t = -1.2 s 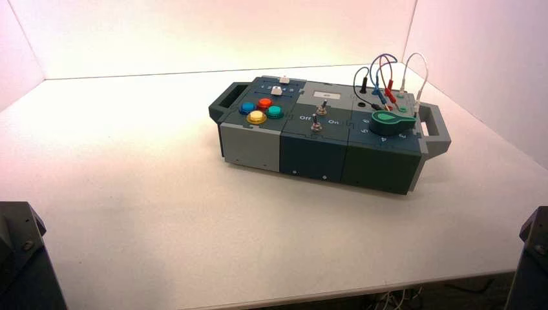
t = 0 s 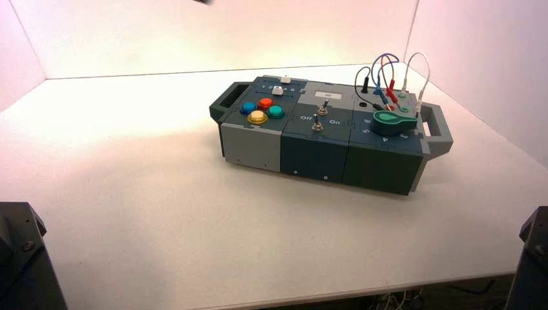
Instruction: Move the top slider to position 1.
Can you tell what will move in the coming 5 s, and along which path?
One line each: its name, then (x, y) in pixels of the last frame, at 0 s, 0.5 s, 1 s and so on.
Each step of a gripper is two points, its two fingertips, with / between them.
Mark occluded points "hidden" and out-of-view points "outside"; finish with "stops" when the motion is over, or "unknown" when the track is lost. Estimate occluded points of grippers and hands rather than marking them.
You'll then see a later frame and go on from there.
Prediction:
white slider knob: (286, 80) (286, 80) (286, 80) (286, 80) (285, 79) (282, 79) (277, 79) (272, 78) stops
robot's left gripper: outside (277, 28)/(277, 28) (302, 56)/(303, 56) (303, 68)/(303, 68) (294, 66)/(294, 66) (293, 68)/(293, 68) (288, 75)/(288, 75) (282, 74)/(282, 74) (278, 72)/(278, 72) (275, 70)/(275, 70) (266, 58)/(266, 58)

